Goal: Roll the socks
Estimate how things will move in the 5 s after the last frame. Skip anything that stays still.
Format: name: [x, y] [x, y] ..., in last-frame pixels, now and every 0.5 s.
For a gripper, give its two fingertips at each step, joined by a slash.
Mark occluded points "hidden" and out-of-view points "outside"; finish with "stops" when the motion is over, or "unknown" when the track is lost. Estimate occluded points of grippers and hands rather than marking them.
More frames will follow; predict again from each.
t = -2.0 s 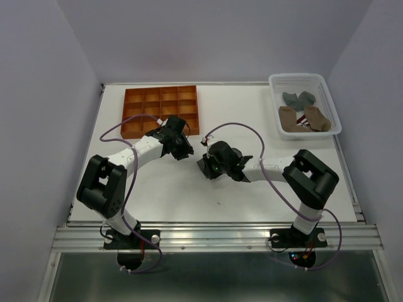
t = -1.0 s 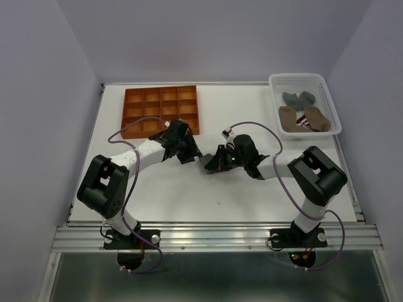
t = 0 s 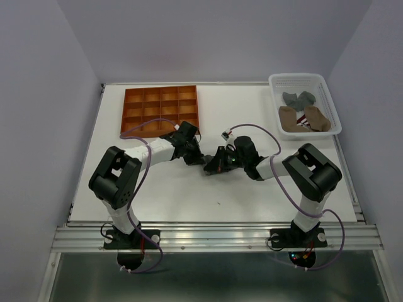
robot's left gripper: [204, 162]/[204, 162] [201, 162]/[201, 162] [199, 164]/[199, 164] [199, 164]/[199, 164] [199, 164]/[199, 164] [199, 164]/[199, 164] [198, 165]/[201, 163] [193, 158]/[200, 155] [192, 160]/[199, 157] [201, 158]/[207, 155] [202, 161]/[208, 159]

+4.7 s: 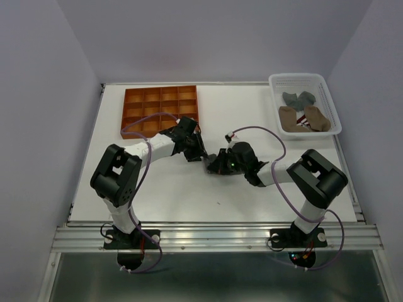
robot's left gripper: [201, 159]/[208, 157] [203, 161]/[208, 159] [203, 163]/[208, 161] [204, 163]/[208, 161] [204, 162]/[209, 160] [206, 161]/[210, 159] [209, 160]/[209, 160] [204, 163]/[204, 163] [203, 165]/[203, 165] stops
robot's right gripper: [208, 167]/[208, 167] [208, 169]/[208, 169] [210, 169]/[210, 169] [210, 169]/[210, 169] [210, 169]/[210, 169] [210, 168]/[210, 168] [210, 169]/[211, 169] [206, 167]/[210, 165] [202, 173]/[206, 170] stops

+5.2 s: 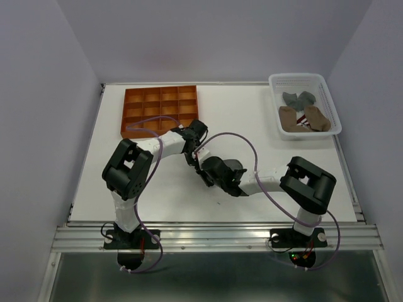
dark grey socks: [224, 167] [222, 166] [224, 168] [221, 169] [219, 171] [218, 172] [220, 171] [221, 171] [219, 169] [216, 170] [214, 172]
robot's left gripper: [202, 166]/[202, 166] [200, 164]/[201, 164] [194, 153]/[199, 150] [195, 151]/[200, 149] [190, 159]/[194, 157] [192, 164]/[197, 162] [198, 168]/[203, 166] [203, 166]/[203, 166] [197, 165]/[197, 165] [192, 168]/[192, 168] [193, 169]/[193, 169]

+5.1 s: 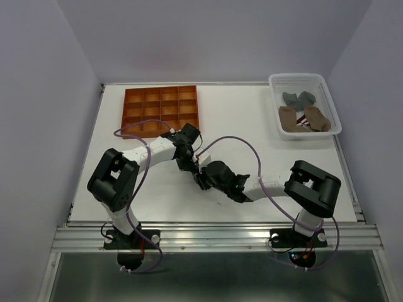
dark grey socks: [213, 172] [212, 172] [213, 172] [211, 173] [204, 175] stops
robot's left gripper: [193, 170]/[193, 170] [194, 171]/[194, 171] [192, 171]/[197, 169] [182, 156]/[187, 154] [171, 152]/[175, 149] [171, 154]/[175, 151] [178, 171]/[184, 168] [183, 180]/[190, 177] [180, 181]/[188, 178] [187, 177]/[187, 177] [186, 178]/[186, 178]
robot's right gripper: [194, 176]/[199, 172] [194, 177]/[199, 172] [199, 175]/[199, 175] [199, 172]/[199, 172] [186, 184]/[186, 184] [192, 187]/[192, 187] [195, 186]/[195, 186] [196, 185]/[196, 185] [196, 184]/[196, 184] [194, 183]/[196, 181] [194, 176]/[197, 171]

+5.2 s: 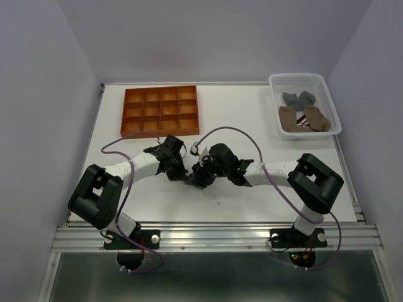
robot's left gripper: [186, 178]/[186, 178] [186, 177]/[186, 177] [188, 174]/[188, 174] [182, 174]/[191, 171] [180, 175]/[189, 171] [181, 176]/[191, 171] [186, 174]/[186, 174] [184, 176]/[184, 176] [186, 174]/[186, 174] [187, 173]/[187, 173] [182, 173]/[189, 170]
robot's right gripper: [192, 182]/[195, 176] [192, 186]/[196, 179] [194, 183]/[195, 181] [192, 183]/[193, 183] [192, 181]/[193, 180] [192, 182]/[192, 182] [191, 184]/[193, 182] [194, 174]/[198, 170] [191, 182]/[195, 176] [193, 183]/[197, 177] [195, 179]/[195, 179]

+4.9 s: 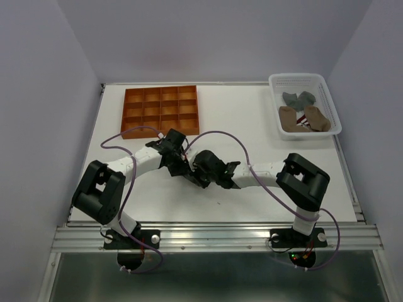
robot's right gripper: [195, 179]/[196, 179] [193, 180]/[194, 180] [192, 181]/[192, 181] [193, 180]/[193, 180] [193, 180]/[193, 180] [193, 179]/[196, 177] [192, 181]/[196, 174] [192, 183]/[197, 175] [191, 184]/[196, 175] [190, 186]/[194, 178] [193, 185]/[196, 178]

